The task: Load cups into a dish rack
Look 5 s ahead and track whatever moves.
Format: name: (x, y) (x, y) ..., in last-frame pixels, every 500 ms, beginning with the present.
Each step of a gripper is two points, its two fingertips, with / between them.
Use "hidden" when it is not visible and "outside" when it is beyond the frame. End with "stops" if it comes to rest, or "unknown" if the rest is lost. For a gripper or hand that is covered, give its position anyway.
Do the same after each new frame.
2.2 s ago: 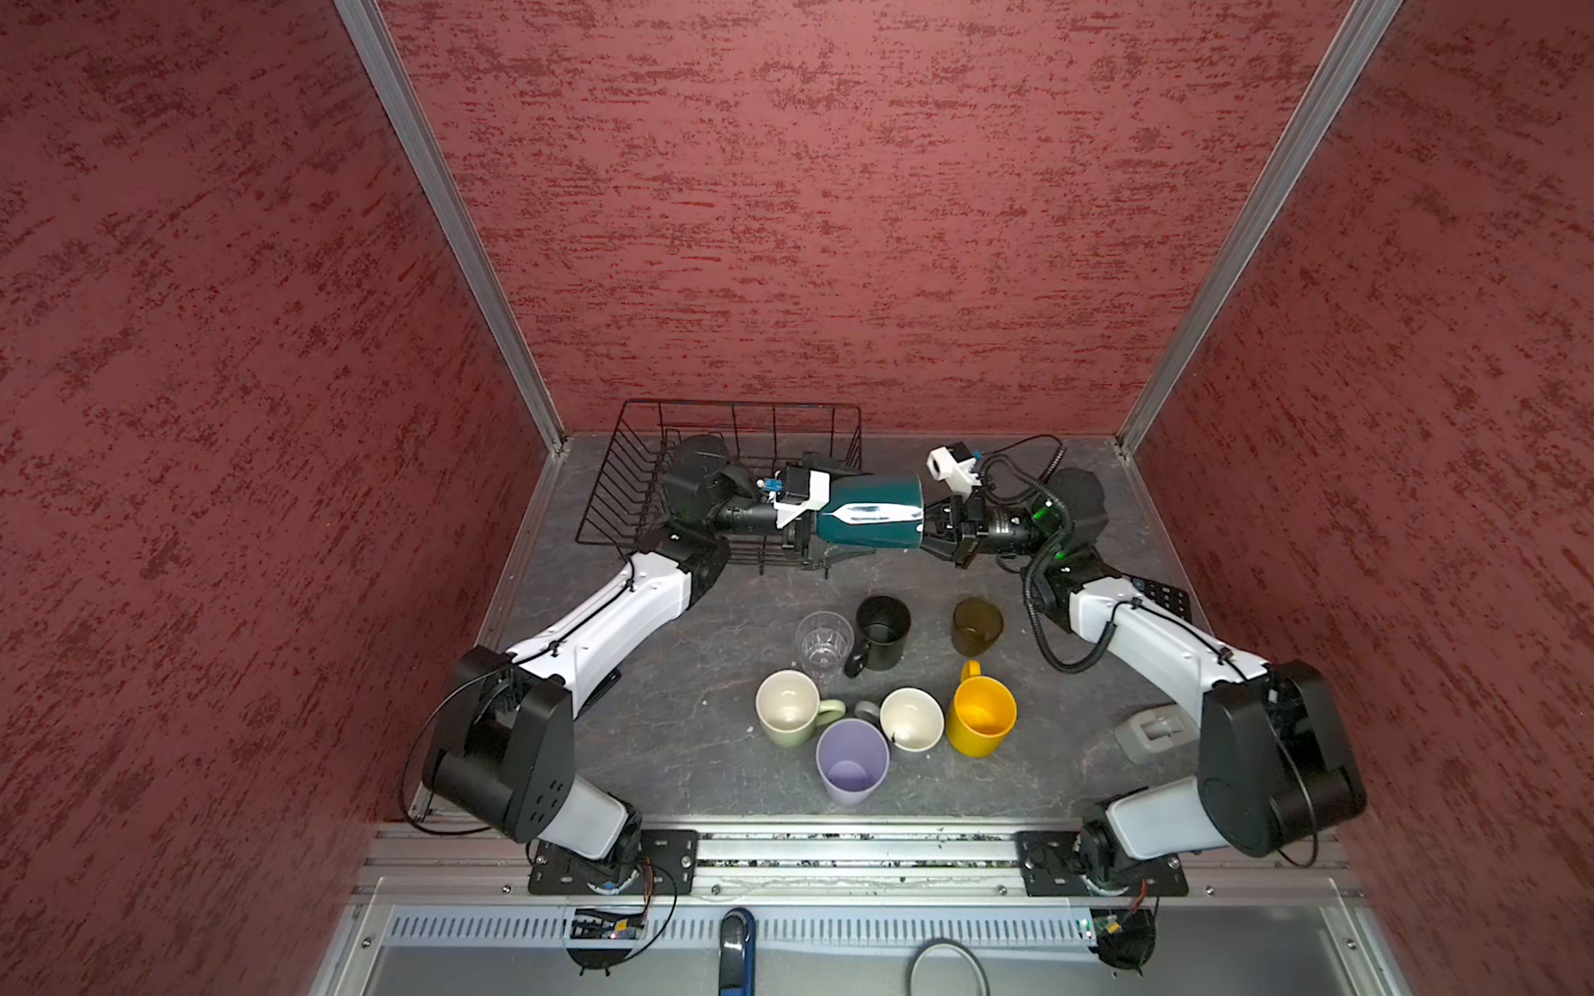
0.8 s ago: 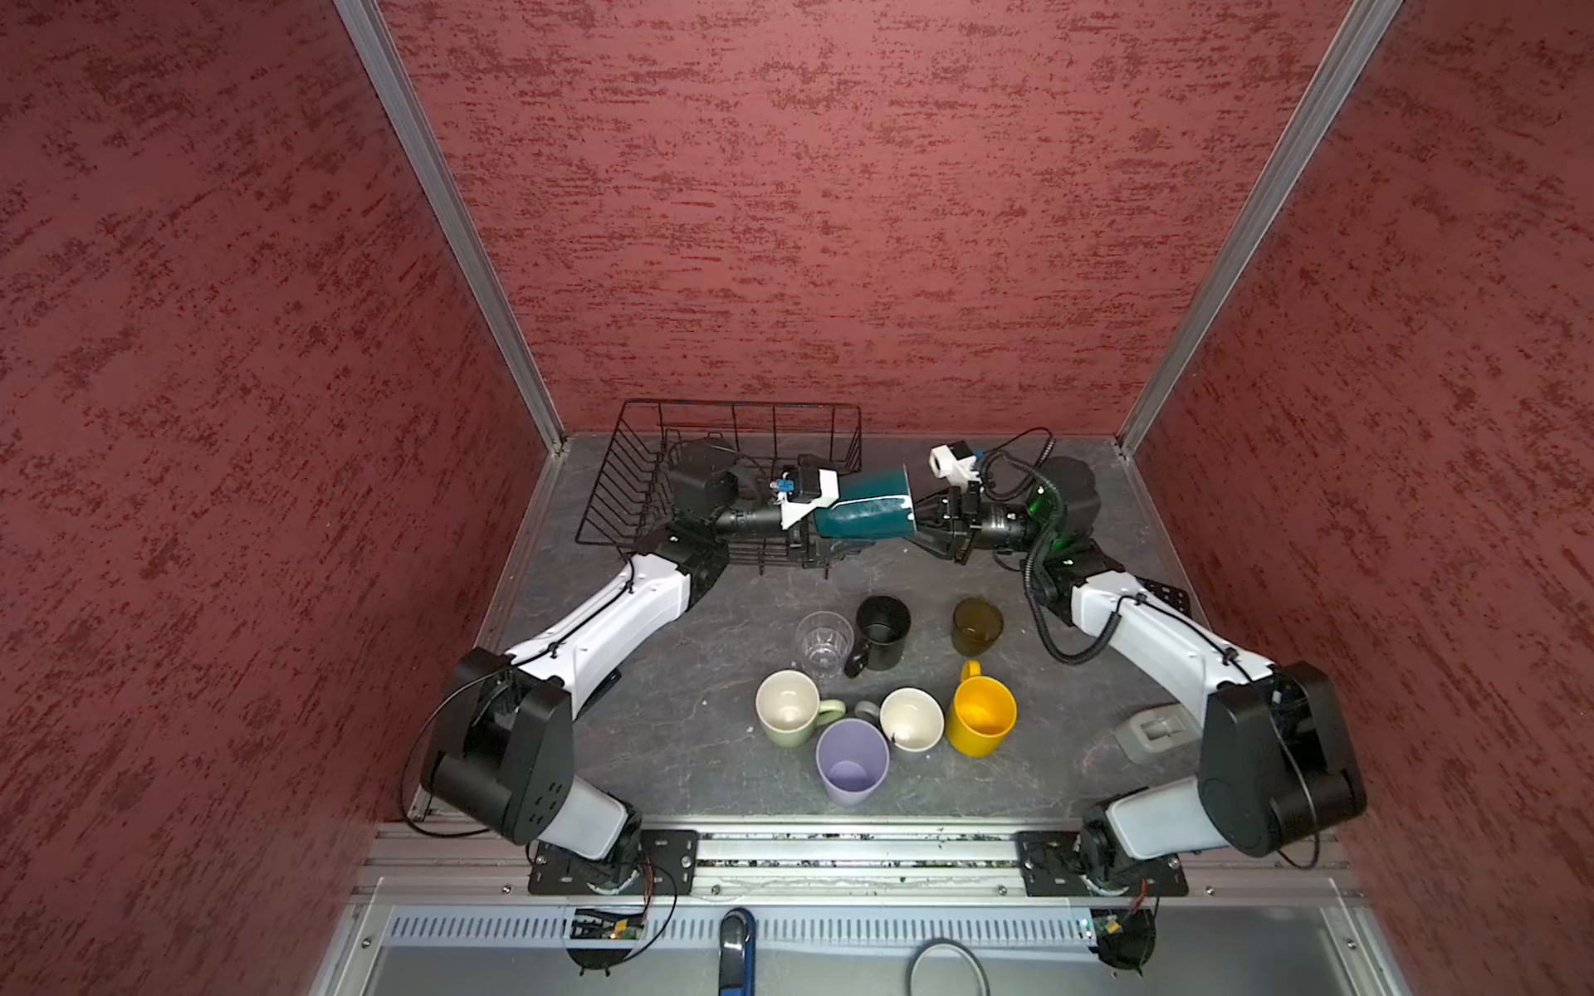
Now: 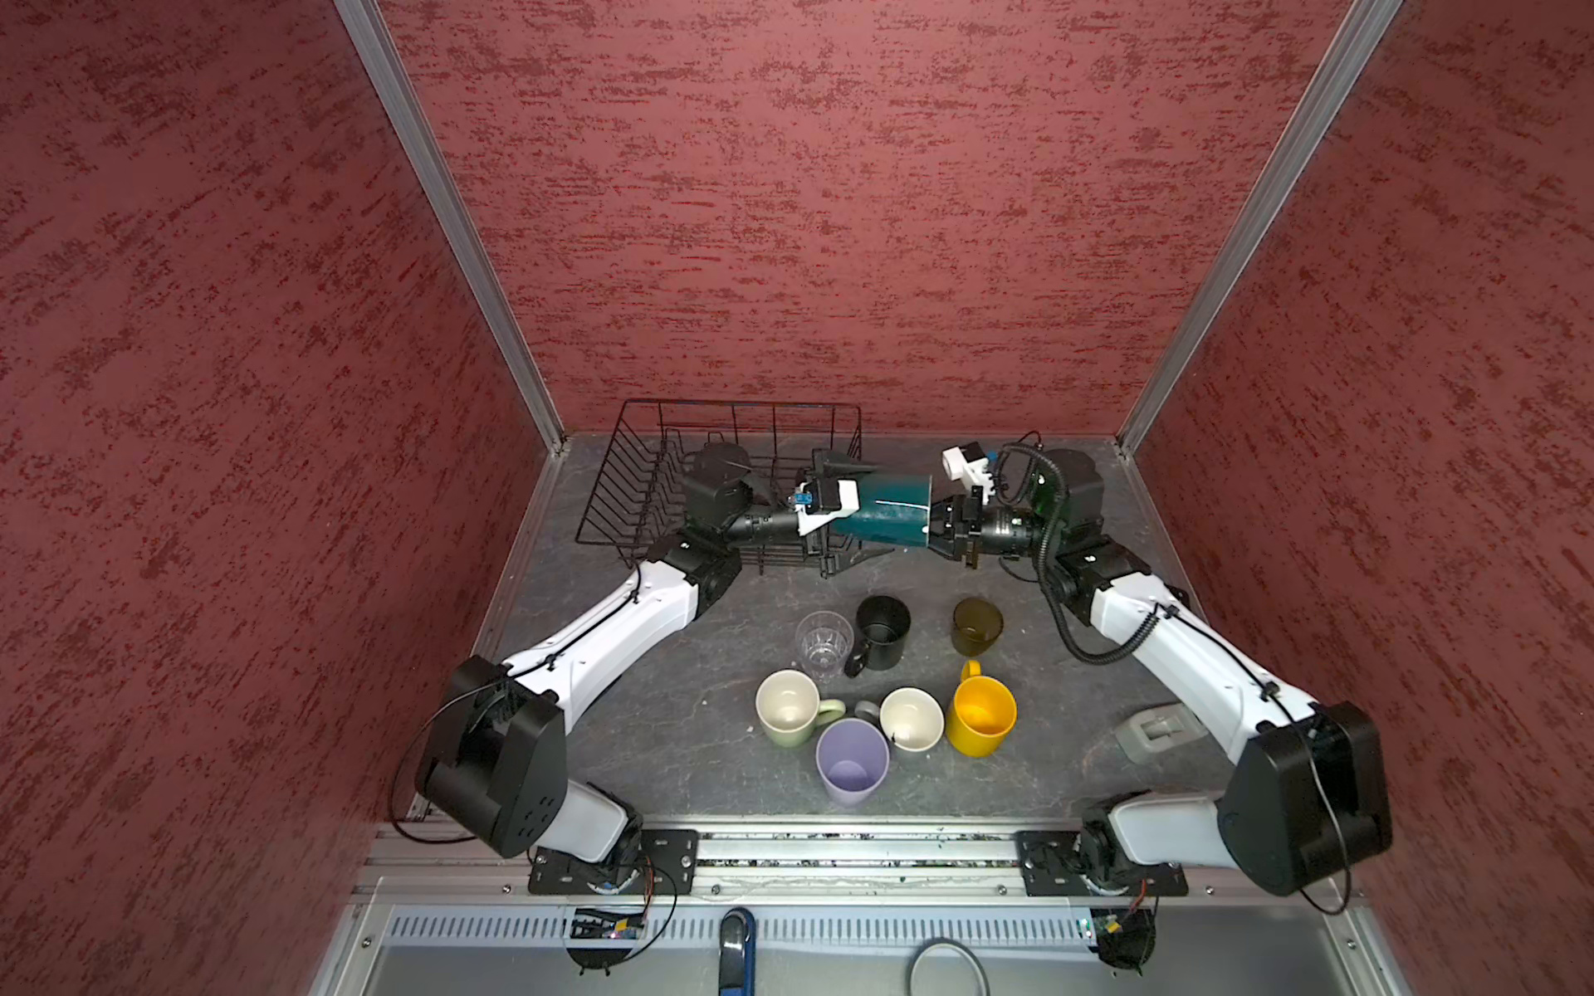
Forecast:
teal mug: (884, 510) (896, 515) (907, 519) (910, 524) (907, 529) (913, 538) (910, 544) (906, 545) (902, 544) stops
robot's left gripper: (881, 470)/(892, 548) (823, 429)/(856, 494) (831, 441)/(834, 474) (869, 496)/(858, 521) (888, 510)/(875, 527) (899, 525)/(885, 536) (915, 540)/(900, 552) (914, 544)/(899, 554) (909, 540)/(895, 548) (903, 537)/(891, 548) (901, 527)/(889, 552)
robot's right gripper: (895, 520)/(895, 522) (924, 498)/(926, 499) (936, 501)/(938, 499) (930, 503)/(931, 500) (923, 509)/(924, 505) (935, 516)/(937, 511) (926, 515)/(928, 511) (923, 519)/(925, 514) (921, 517)/(923, 512) stops

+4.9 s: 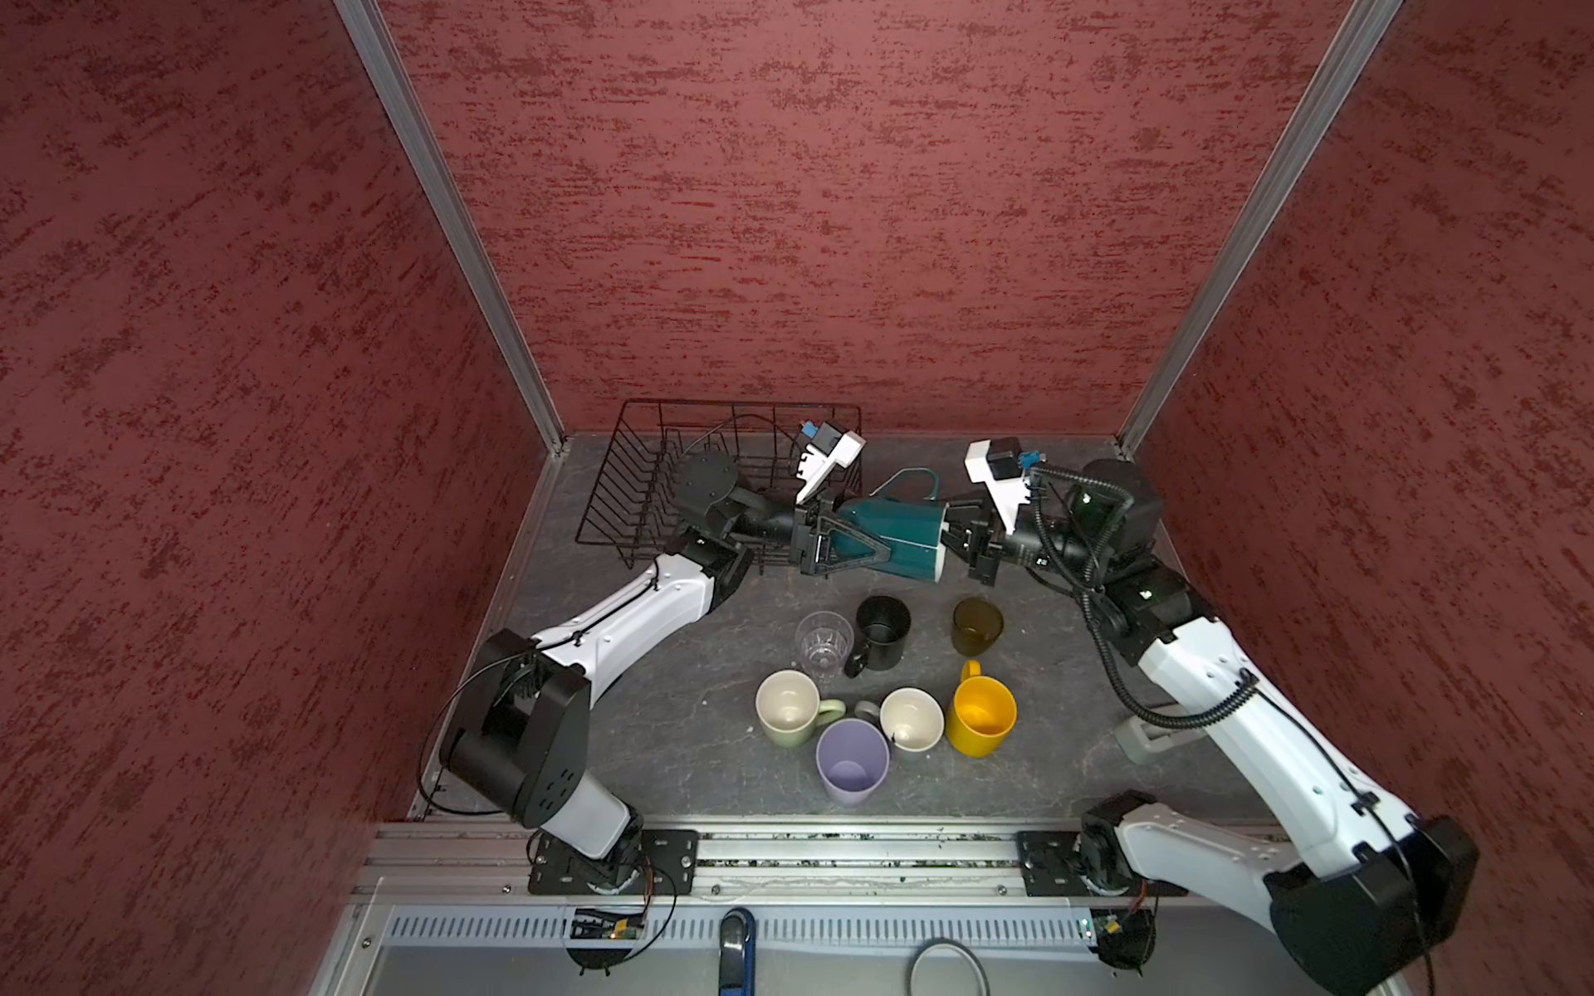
teal mug: (892, 538) (892, 538) (879, 530) (838, 473) (786, 456) (725, 465) (664, 474) (640, 483) (643, 491) (645, 496) (648, 502)
robot's left gripper: (902, 530)/(889, 554) (900, 525)/(889, 548) (888, 518)/(877, 538) (850, 488)/(848, 501) (784, 433)/(812, 425) (695, 454)/(741, 447) (620, 473)/(672, 468) (611, 479)/(662, 478) (615, 488)/(665, 488) (618, 491)/(666, 491) (624, 501)/(671, 500)
robot's right gripper: (911, 515)/(912, 511) (910, 517)/(911, 513) (908, 516)/(911, 508) (908, 517)/(942, 476) (949, 489)/(1006, 477) (951, 502)/(1010, 492) (948, 506)/(1006, 496) (943, 515)/(1000, 505) (936, 522)/(991, 513) stops

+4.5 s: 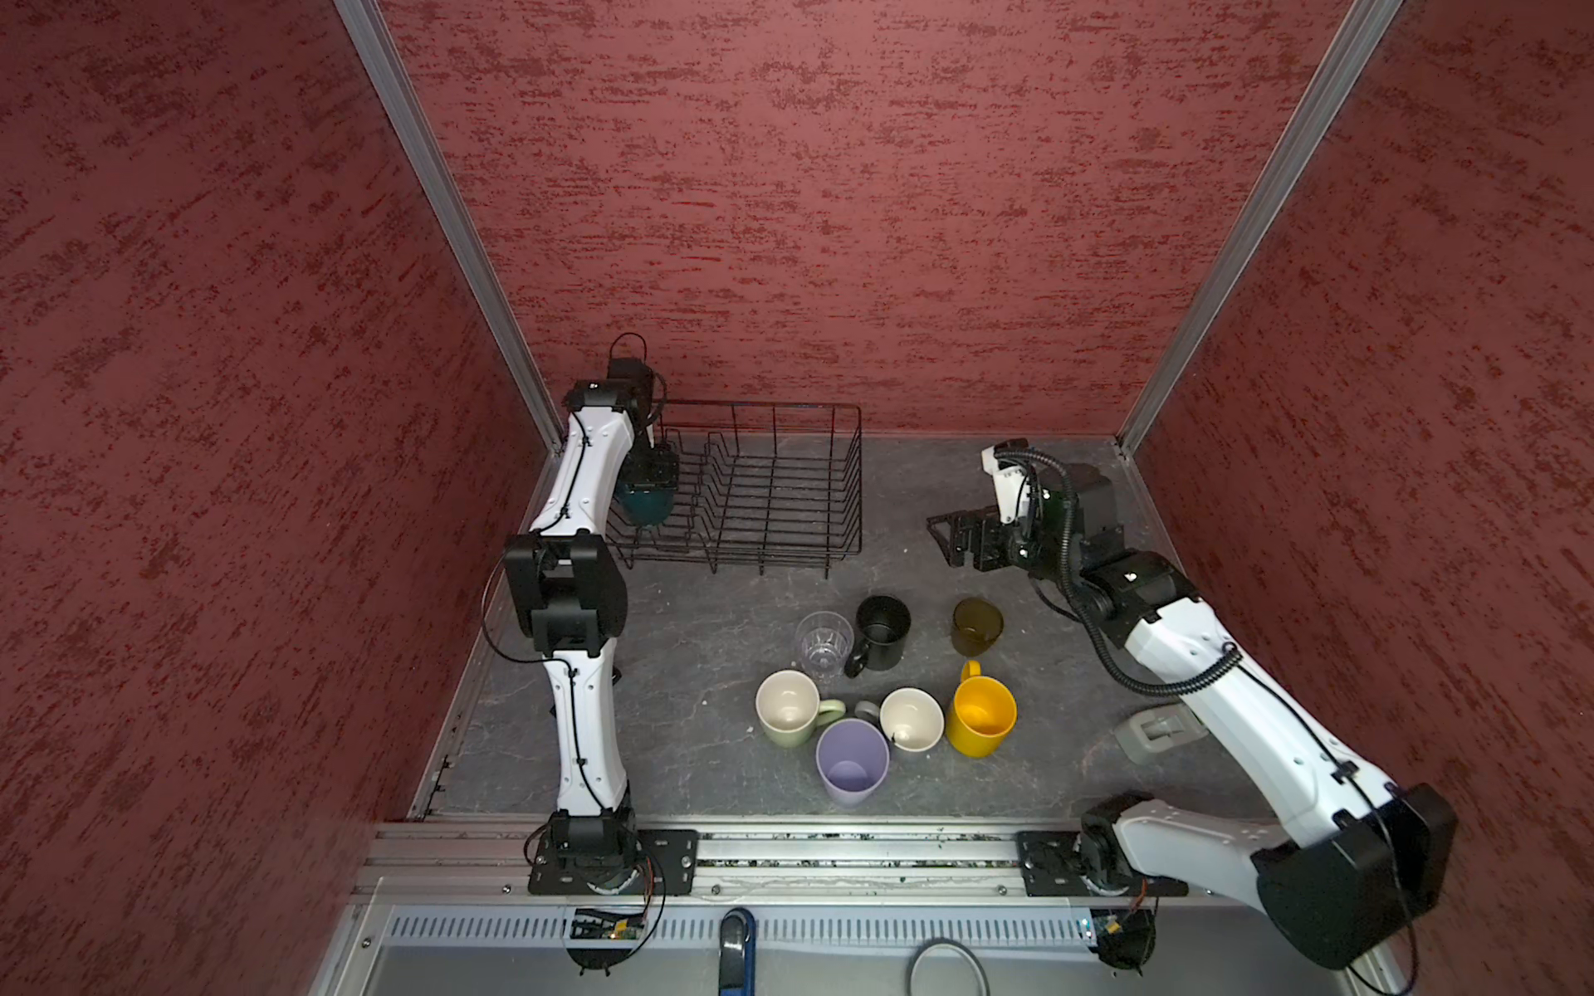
black mug: (879, 630) (879, 630) (879, 630) (879, 630) (879, 630) (879, 630) (879, 630) (881, 629) (891, 626) (902, 622) (912, 562)
robot's left gripper: (618, 491)/(666, 491) (624, 501)/(671, 500) (626, 505)/(672, 506) (622, 507)/(678, 508) (601, 446)/(666, 443) (582, 425)/(654, 421) (558, 424)/(631, 418) (559, 431)/(629, 424) (569, 429)/(636, 425) (578, 419)/(646, 429) (657, 420)/(714, 461)
robot's right gripper: (930, 522)/(984, 514) (927, 524)/(980, 516) (926, 525)/(979, 517) (925, 525)/(978, 517) (934, 558)/(972, 553) (899, 605)/(929, 598) (890, 619)/(914, 614) (891, 620)/(905, 617) (905, 618)/(909, 617) (926, 614)/(929, 613) (960, 561)/(963, 561)

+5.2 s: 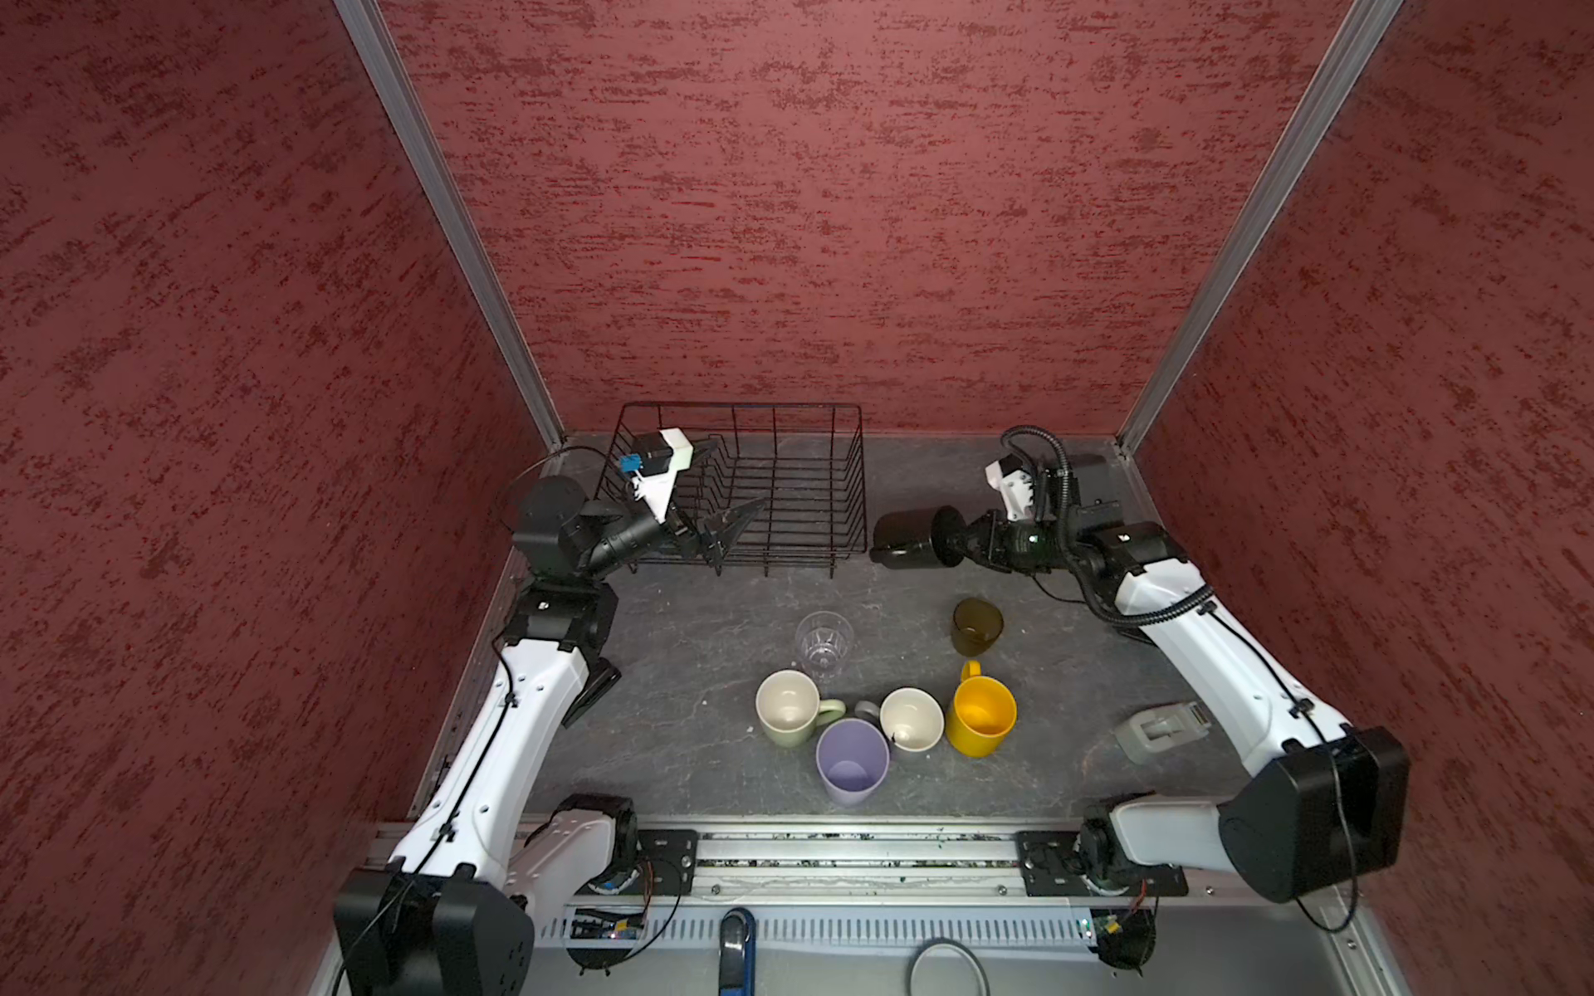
black mug: (917, 538) (902, 505) (902, 507) (901, 509) (897, 509) (893, 509) (892, 510) (892, 509) (892, 508) (875, 496) (833, 460)
robot's left gripper: (717, 442)/(761, 499) (791, 473)/(812, 544) (838, 467)/(854, 540) (868, 469)/(876, 546) (886, 471)/(891, 547) (896, 477)/(899, 551) (899, 475)/(901, 547) (902, 479)/(903, 544) (901, 478)/(903, 541) (894, 472)/(900, 532) (830, 444)/(854, 485)
robot's right gripper: (948, 542)/(950, 543) (925, 511)/(926, 512) (925, 510)/(926, 512) (924, 516)/(925, 518) (917, 520)/(917, 521) (911, 519)/(911, 521) (910, 521)/(910, 523) (909, 520)/(909, 522) (909, 520)/(908, 522) (909, 516)/(908, 522) (926, 504)/(929, 520)

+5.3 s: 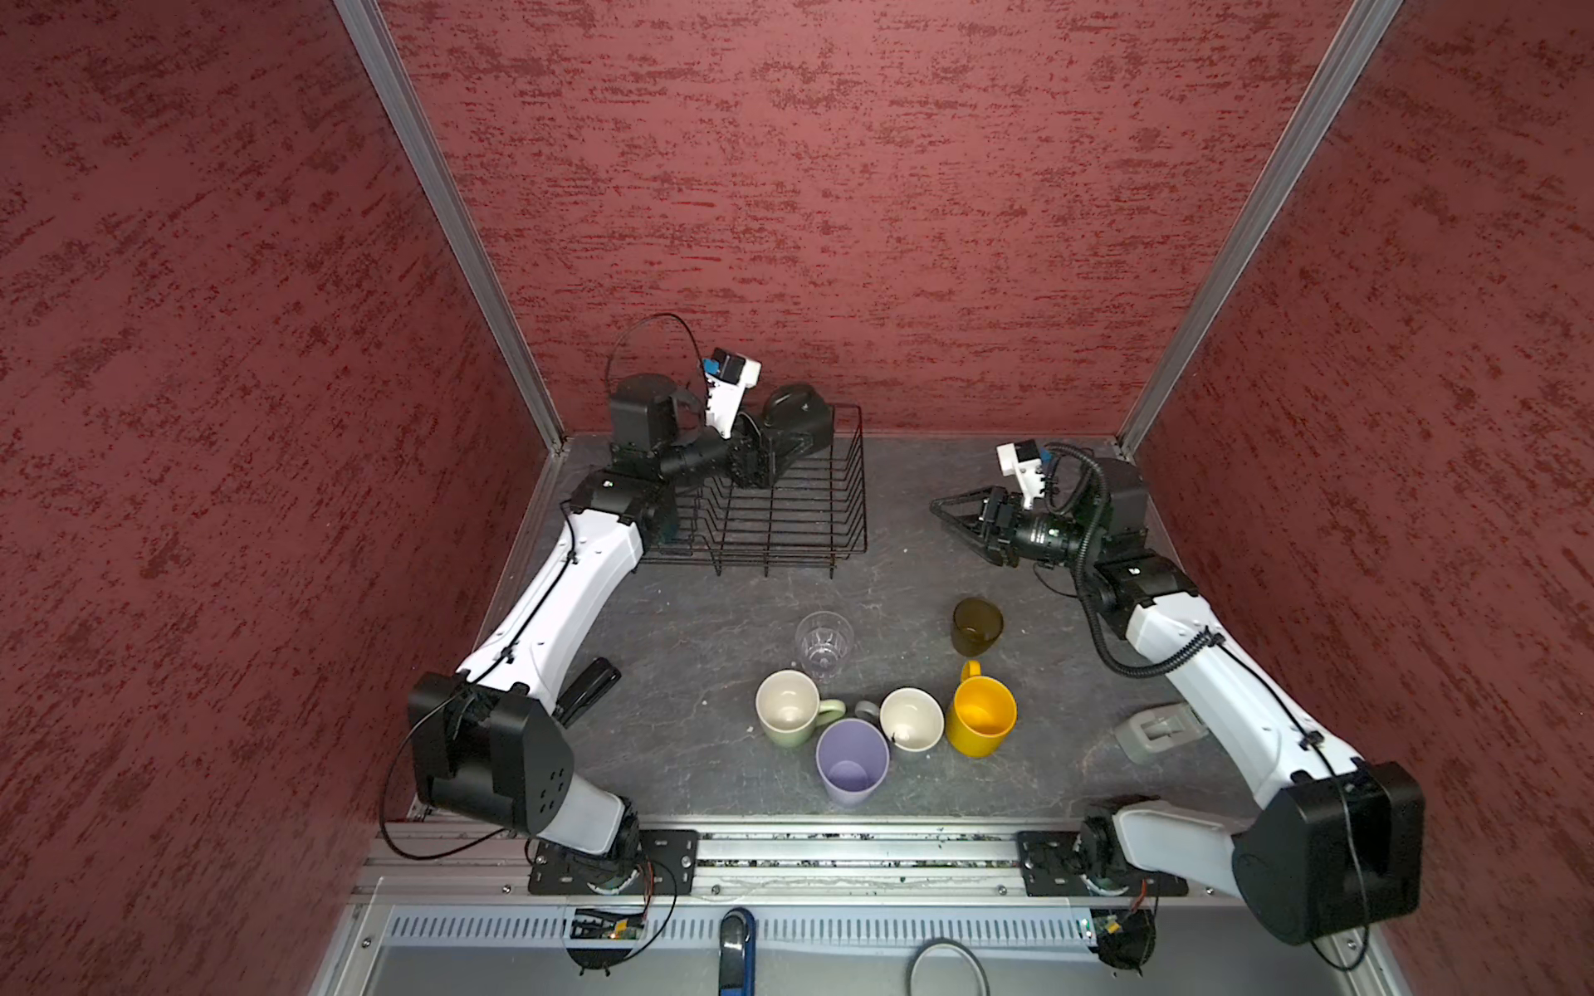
black mug: (792, 423) (722, 418) (707, 426) (705, 442) (705, 450) (705, 452) (709, 458) (712, 462) stops
robot's left gripper: (774, 417)/(809, 439) (698, 426)/(742, 421) (687, 437)/(734, 429) (687, 455)/(734, 452) (685, 454)/(731, 452) (684, 461)/(729, 460) (686, 462)/(730, 462) (689, 462)/(733, 464) (689, 466)/(739, 468) (689, 451)/(741, 452) (664, 349)/(724, 345)
robot's right gripper: (933, 505)/(943, 522) (944, 516)/(967, 532) (947, 521)/(975, 537) (947, 524)/(976, 539) (946, 528)/(975, 544) (946, 533)/(975, 549) (945, 536)/(974, 554) (945, 536)/(973, 554) (944, 536)/(971, 556) (964, 540)/(1000, 555) (998, 580)/(1035, 593)

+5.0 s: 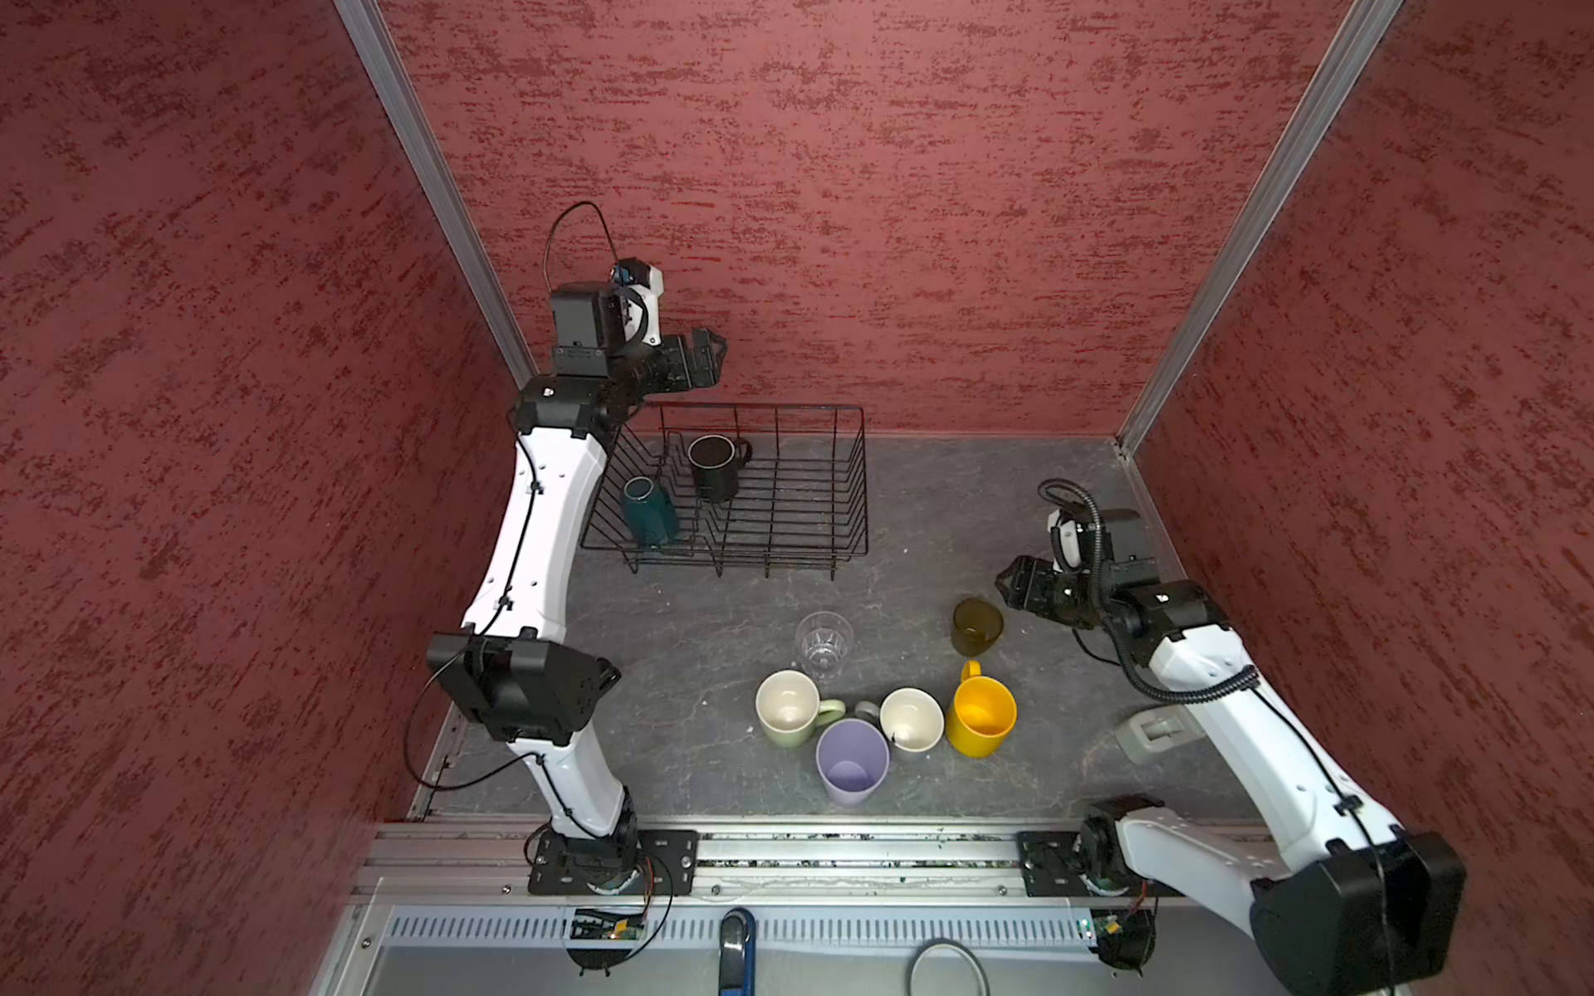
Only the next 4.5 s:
amber glass tumbler: (976, 625) (976, 625) (972, 618) (969, 612) (953, 579) (920, 527) (888, 522) (870, 532) stops
robot's left gripper: (664, 349)/(724, 345) (617, 299)/(679, 296) (668, 328)/(731, 340) (718, 422)/(778, 442) (753, 457)/(800, 485) (785, 502)/(815, 558) (812, 497)/(833, 563) (837, 493)/(850, 558) (848, 502)/(855, 558) (852, 503)/(857, 551)
robot's right gripper: (998, 580)/(1035, 593) (992, 607)/(1023, 618) (980, 619)/(1005, 627) (985, 623)/(990, 625) (981, 587)/(983, 588) (934, 524)/(935, 525) (909, 524)/(909, 525) (884, 536)/(884, 536) stops

